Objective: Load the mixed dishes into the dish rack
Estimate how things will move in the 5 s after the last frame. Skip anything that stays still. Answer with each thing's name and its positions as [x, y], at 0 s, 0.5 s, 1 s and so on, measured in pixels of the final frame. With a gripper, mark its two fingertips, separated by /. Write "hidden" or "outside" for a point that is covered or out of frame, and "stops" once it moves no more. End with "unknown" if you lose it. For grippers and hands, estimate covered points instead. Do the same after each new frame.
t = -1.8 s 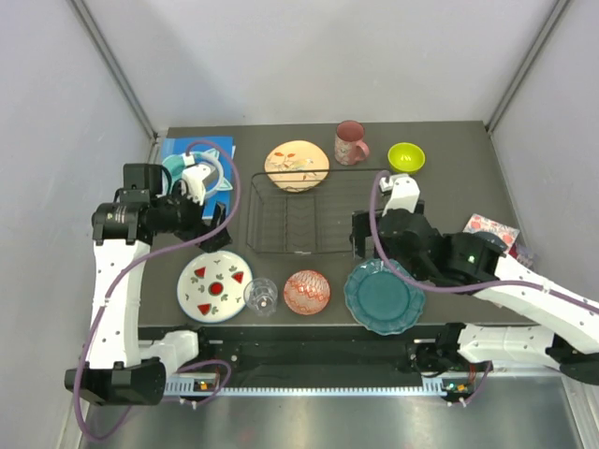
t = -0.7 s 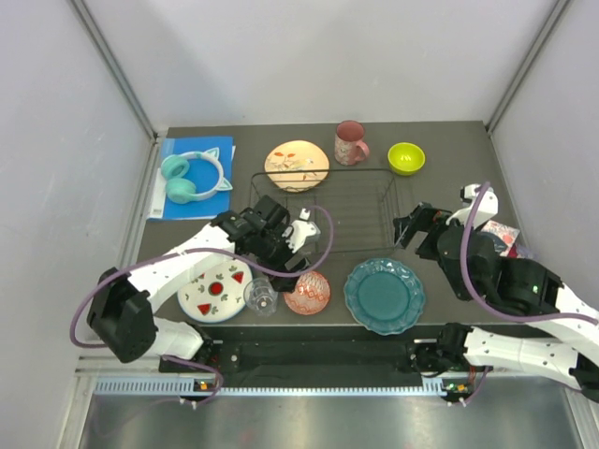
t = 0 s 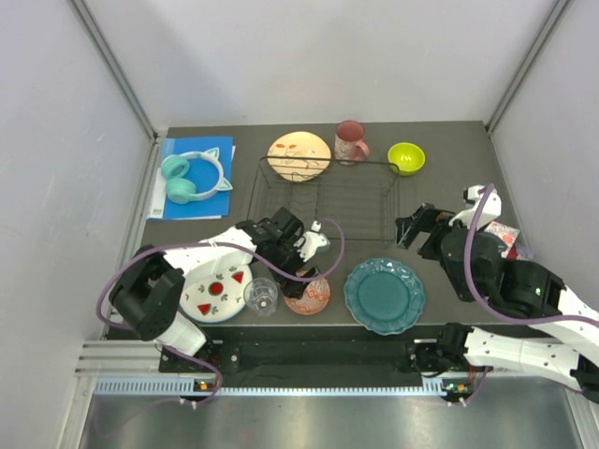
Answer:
red and blue patterned bowl: [307, 292] [301, 286] [294, 216] [273, 172] [240, 173] [226, 176] [220, 176] [229, 180] [245, 189] [268, 202] [270, 197]
black wire dish rack: [325, 200] [325, 200] [325, 200] [325, 200] [325, 200] [325, 200] [328, 208] [330, 216] stops
robot's left gripper: [287, 274]/[301, 297] [295, 288]/[296, 288] [312, 231]/[312, 232] [241, 148]/[241, 148] [218, 158]/[219, 158] [193, 165]/[194, 165] [190, 163]/[191, 164] [203, 171]/[204, 171] [218, 180]/[219, 180] [243, 195]/[244, 195] [249, 192]/[250, 192]
robot's right gripper: [399, 217]/[436, 224] [398, 221]/[435, 227] [379, 223]/[417, 225] [350, 219]/[388, 217] [296, 209]/[329, 200] [277, 205]/[307, 197] [279, 226]/[309, 216] [278, 255]/[307, 240] [303, 199]/[339, 188] [400, 180]/[436, 190] [405, 181]/[440, 192]

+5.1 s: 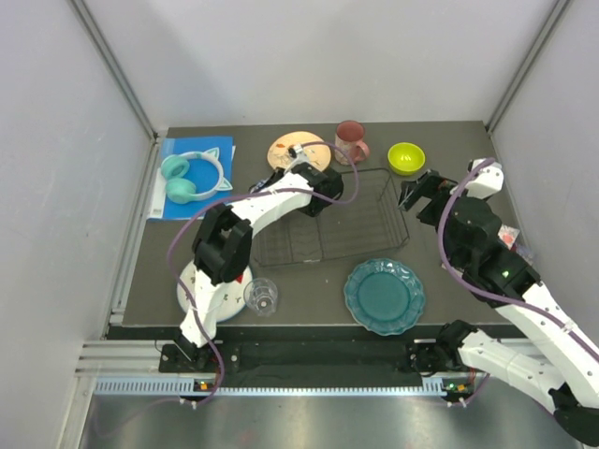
black wire dish rack: [330, 217] [319, 209] stops
robot's left gripper: [252, 194]/[253, 195] [255, 188]/[256, 189] [243, 188]/[261, 198] [238, 169]/[267, 186] [167, 156]/[211, 163] [169, 173]/[210, 179] [166, 176]/[207, 181] [171, 179]/[212, 185] [171, 179]/[211, 185] [170, 180]/[210, 186] [167, 188]/[207, 193]
robot's right gripper: [406, 181]/[441, 192] [400, 182]/[434, 192] [393, 183]/[427, 192] [397, 180]/[432, 189] [415, 163]/[448, 171] [408, 144]/[440, 150] [397, 147]/[426, 153] [384, 148]/[412, 154] [377, 153]/[402, 159] [390, 161]/[397, 162] [397, 157]/[398, 157]

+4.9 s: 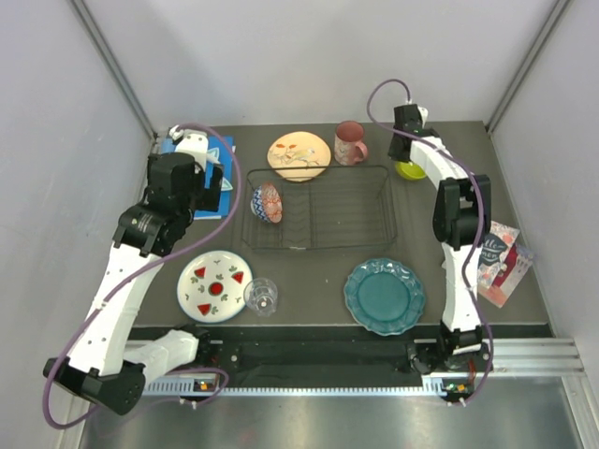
lime green bowl: [412, 164] [406, 137] [298, 204] [275, 210] [268, 212] [269, 220] [272, 230] [269, 230] stops
robot's left gripper: [168, 184]/[207, 189] [162, 191]/[202, 195] [159, 196]/[200, 199] [159, 197]/[200, 199] [159, 197]/[200, 199] [160, 197]/[201, 199] [160, 195]/[201, 197] [163, 193]/[203, 196] stops
robot's right gripper: [397, 158]/[397, 159] [393, 120]/[393, 120] [284, 197]/[285, 198] [265, 196]/[265, 197] [263, 201]/[263, 202] [262, 209]/[262, 209] [258, 220]/[265, 228] [249, 223]/[268, 225] [249, 227]/[270, 228] [236, 235]/[256, 235] [233, 234]/[253, 234]

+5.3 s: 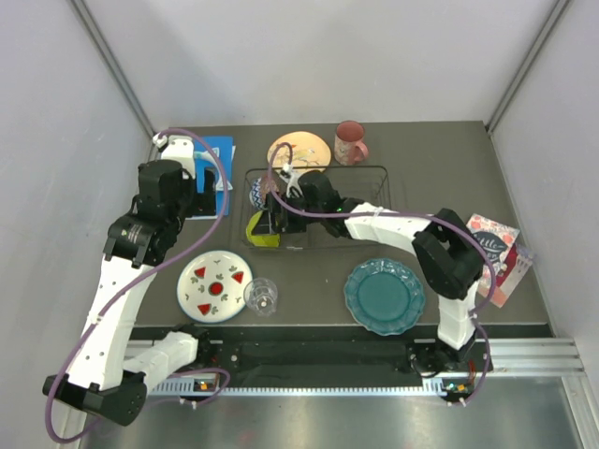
white watermelon plate: [214, 286] [214, 286] [214, 286] [214, 286] [214, 286] [216, 283] [207, 269] [187, 244] [195, 214] [226, 185] [275, 175]
robot's left gripper: [167, 192]/[207, 194] [164, 236]/[202, 243] [156, 252]/[188, 260] [180, 256]/[201, 266] [190, 261]/[203, 268] [195, 264]/[195, 264] [179, 249]/[179, 249] [159, 224]/[159, 224] [146, 192]/[146, 192] [202, 152]/[202, 152] [260, 142]/[260, 142]
robot's right gripper: [253, 233]/[274, 231] [289, 225]/[313, 217] [311, 243]/[337, 235] [320, 239]/[346, 230] [324, 244]/[351, 234] [326, 244]/[353, 234] [327, 244]/[353, 235] [325, 243]/[350, 234] [325, 242]/[351, 232] [341, 224]/[369, 214] [357, 223]/[386, 216]

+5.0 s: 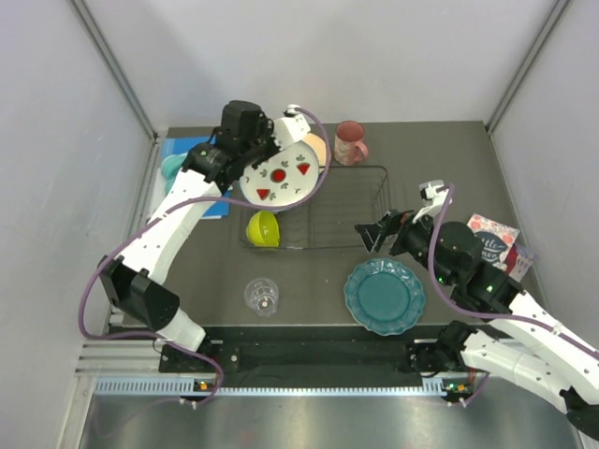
white watermelon plate: [279, 174] [294, 158] [298, 161] [301, 168] [301, 172] [299, 178] [296, 186] [296, 191] stops
robot's left gripper: [263, 142]/[263, 142] [279, 134]/[279, 134] [288, 129]/[288, 129] [294, 148]/[294, 148] [295, 154]/[295, 154] [302, 159]/[302, 159] [297, 172]/[297, 172] [291, 175]/[292, 191] [284, 161]/[288, 191] [205, 43]/[244, 68] [231, 136]/[258, 146]
robot's right gripper: [357, 223]/[386, 217] [357, 230]/[386, 224] [356, 230]/[385, 225] [357, 232]/[386, 227] [358, 234]/[387, 229] [358, 233]/[388, 228] [359, 232]/[389, 228] [358, 233]/[388, 229] [362, 232]/[391, 229] [340, 167]/[371, 164] [281, 130]/[306, 129]

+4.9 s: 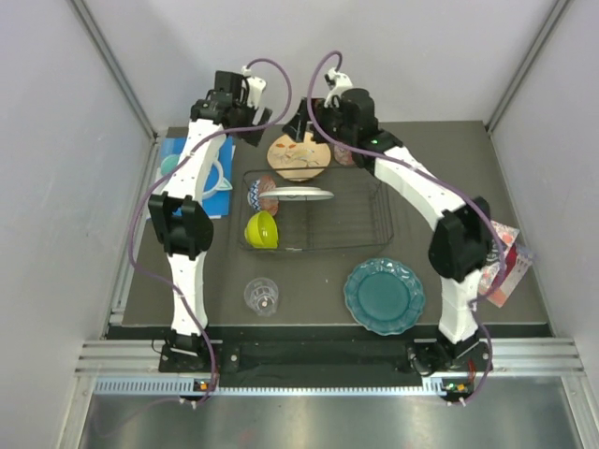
pink mug: [351, 142] hidden hidden [351, 142] [352, 142] [361, 141] [382, 139] [386, 138] stops
robot's left gripper: [229, 127]/[256, 139] [238, 141]/[264, 148] [247, 168]/[269, 175] [247, 146]/[271, 153] [240, 152]/[264, 155] [245, 159]/[268, 161] [248, 155]/[271, 156] [255, 161]/[278, 162] [262, 161]/[282, 162] [266, 163]/[282, 164] [270, 163]/[284, 165]
robot's right gripper: [285, 129]/[310, 127] [292, 137]/[314, 141] [298, 164]/[321, 167] [287, 133]/[309, 137] [297, 132]/[321, 135] [323, 124]/[346, 128] [340, 137]/[365, 142] [301, 146]/[325, 150] [311, 147]/[333, 152] [315, 151]/[337, 156] [315, 156]/[323, 160]

